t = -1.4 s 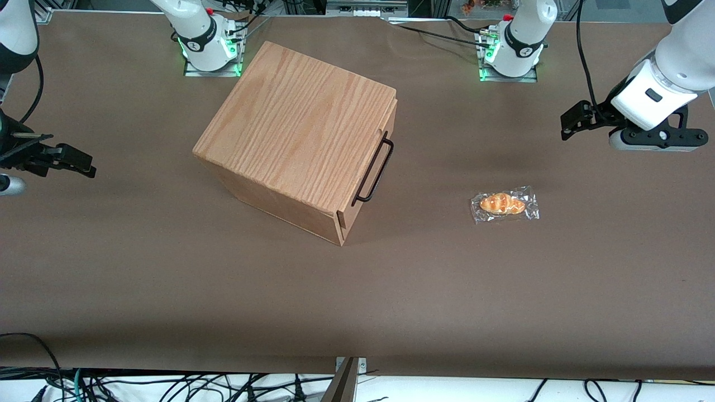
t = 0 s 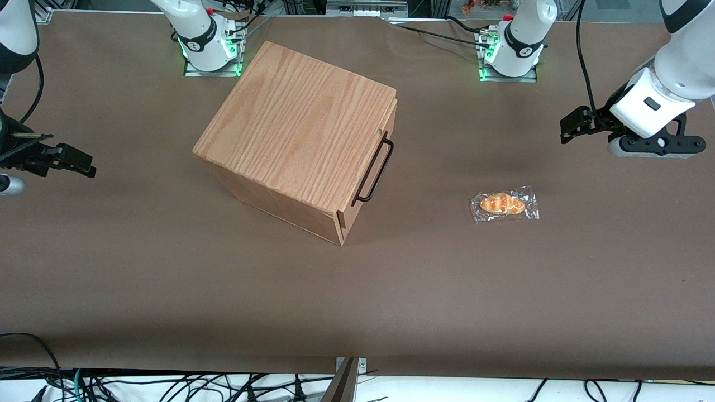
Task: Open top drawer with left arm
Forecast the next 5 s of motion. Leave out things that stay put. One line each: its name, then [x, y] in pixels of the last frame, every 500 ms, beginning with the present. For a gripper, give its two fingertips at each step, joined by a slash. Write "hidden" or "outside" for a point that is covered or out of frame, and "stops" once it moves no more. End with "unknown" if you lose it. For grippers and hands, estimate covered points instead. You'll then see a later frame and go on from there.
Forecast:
wooden top drawer with black handle: [317, 145] [317, 145] [317, 145] [317, 145] [317, 145] [317, 145] [317, 145] [318, 146] [324, 148] [342, 155] [359, 162]
right gripper: [561, 123]/[562, 143] [551, 122]/[552, 142] [494, 122]/[494, 142] [418, 143]/[416, 159] [386, 154]/[382, 169] [376, 160]/[371, 174] [374, 163]/[370, 176] [375, 167]/[372, 176] [381, 169]/[378, 178] [399, 176]/[395, 185] [416, 182]/[413, 191]

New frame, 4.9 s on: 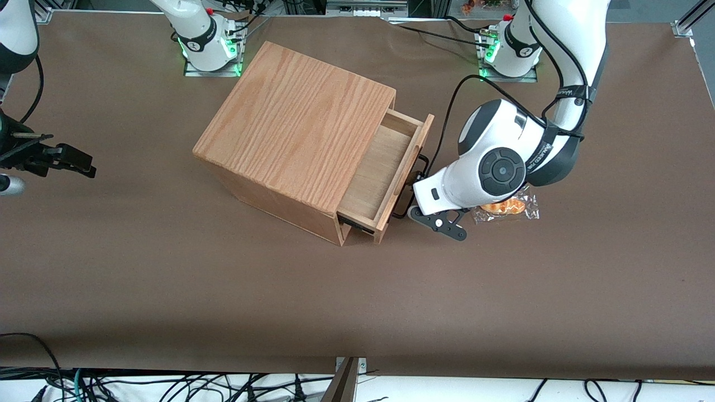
wooden top drawer with black handle: [356, 161] [370, 167] [384, 172] [394, 176] [398, 178] stops
right gripper: [413, 181]/[410, 190] [428, 186]/[424, 195] [442, 191]/[438, 200] [451, 195]/[447, 204] [455, 197]/[452, 205] [457, 188]/[453, 200] [485, 172]/[482, 187] [531, 154]/[530, 174] [562, 142]/[563, 164] [574, 133]/[576, 156] [572, 127]/[574, 150]

